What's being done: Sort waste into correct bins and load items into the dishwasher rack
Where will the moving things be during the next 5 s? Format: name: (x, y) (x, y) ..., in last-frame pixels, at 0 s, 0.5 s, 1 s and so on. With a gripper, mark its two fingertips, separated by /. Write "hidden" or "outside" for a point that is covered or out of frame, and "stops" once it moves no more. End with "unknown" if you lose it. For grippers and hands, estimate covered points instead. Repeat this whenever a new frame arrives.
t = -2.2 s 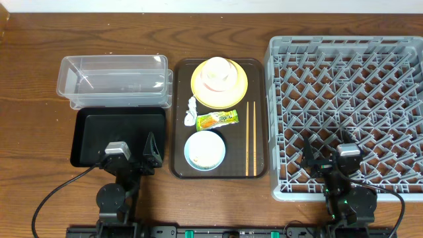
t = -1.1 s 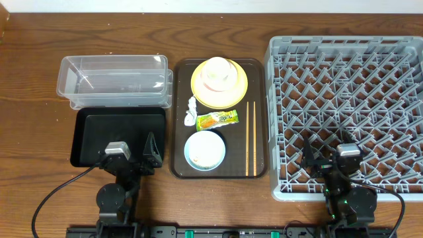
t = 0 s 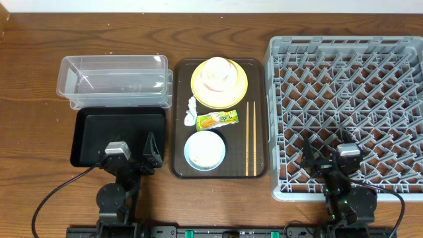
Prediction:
robot's right gripper: (305, 137)/(342, 133) (305, 137)/(342, 133) (305, 137)/(342, 133) (305, 137)/(342, 133) (307, 135)/(342, 133) (329, 103)/(371, 104) (286, 48)/(305, 47) (240, 95)/(240, 95) (235, 122)/(236, 122) (245, 134)/(248, 134) (248, 142)/(251, 142)

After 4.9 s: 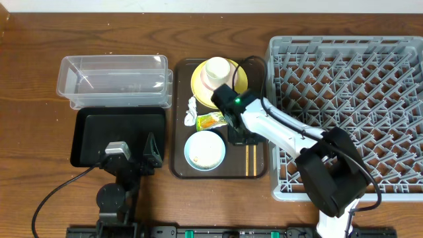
wooden chopstick: (247, 139) (250, 138) (249, 138) (281, 110) (307, 89) (309, 97) (294, 106) (291, 108) stops
robot's right gripper: (248, 141)/(251, 141) (249, 144)/(249, 144) (249, 141)/(249, 141) (273, 102)/(273, 102) (311, 97)/(311, 97) (309, 102)/(309, 102) (297, 105)/(304, 105) (284, 107)/(298, 107) (251, 110)/(261, 112) (235, 120)/(249, 120) (249, 121)/(254, 121)

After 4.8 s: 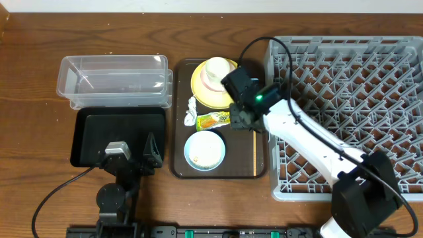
wooden chopstick: (254, 139) (254, 139) (254, 139) (254, 139) (254, 139) (258, 137) (273, 127) (289, 118) (311, 117) (307, 122) (304, 119)
robot's right gripper: (241, 119)/(252, 119) (249, 124)/(257, 124) (250, 129)/(258, 129) (251, 130)/(258, 130) (249, 128)/(256, 128) (249, 127)/(254, 127) (250, 127)/(250, 127) (268, 95)/(268, 95) (310, 104)/(310, 104) (305, 108)/(307, 107) (301, 108)/(311, 107)

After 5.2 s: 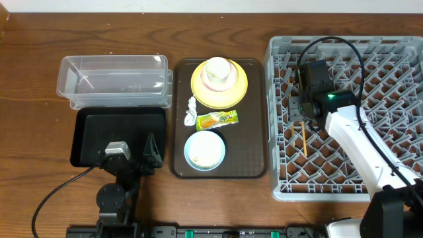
robot's left gripper: (121, 136)/(152, 134) (121, 136)/(152, 134) (121, 136)/(152, 134) (124, 136)/(154, 135) (131, 127)/(162, 125) (158, 109)/(168, 106) (184, 131)/(190, 130) (209, 150)/(224, 151) (221, 154)/(231, 155) stops
robot's right gripper: (298, 108)/(306, 108) (256, 92)/(272, 90) (248, 94)/(274, 91) stops

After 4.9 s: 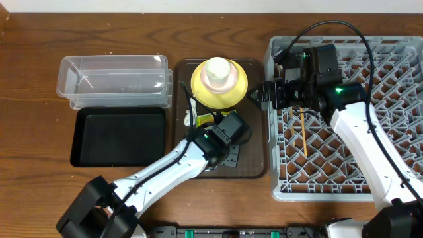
light blue bowl: (205, 151) (205, 151) (205, 151) hidden hidden (196, 149) (196, 149) (196, 149) (195, 149) (194, 149) (189, 146)
robot's left gripper: (223, 152)/(232, 154) (222, 151)/(230, 153) (222, 150)/(231, 152) (220, 153)/(228, 155) (217, 152)/(225, 154) (210, 151)/(218, 153) (211, 153)/(219, 155) (211, 153)/(219, 155) (211, 154)/(218, 156) (214, 155)/(215, 155) (211, 150)/(212, 151)

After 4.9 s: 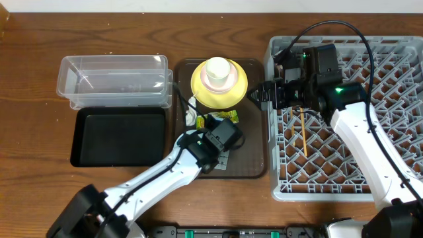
light blue bowl: (194, 149) (169, 135) (149, 130) (130, 132) (124, 128) (131, 118) (120, 120) (118, 119) (121, 119) (137, 124) (163, 141)
rice food scraps: hidden (172, 134) (152, 130) (129, 135) (119, 140) (129, 141) (127, 141) stops
robot's left gripper: (214, 152)/(214, 152) (193, 137)/(194, 137) (173, 128)/(174, 128) (132, 123)/(133, 123) (126, 114)/(126, 113) (122, 109)/(122, 109) (113, 113)/(112, 112) (112, 111)/(111, 111) (112, 110)/(112, 110) (135, 111)/(135, 110) (188, 140)/(189, 140)

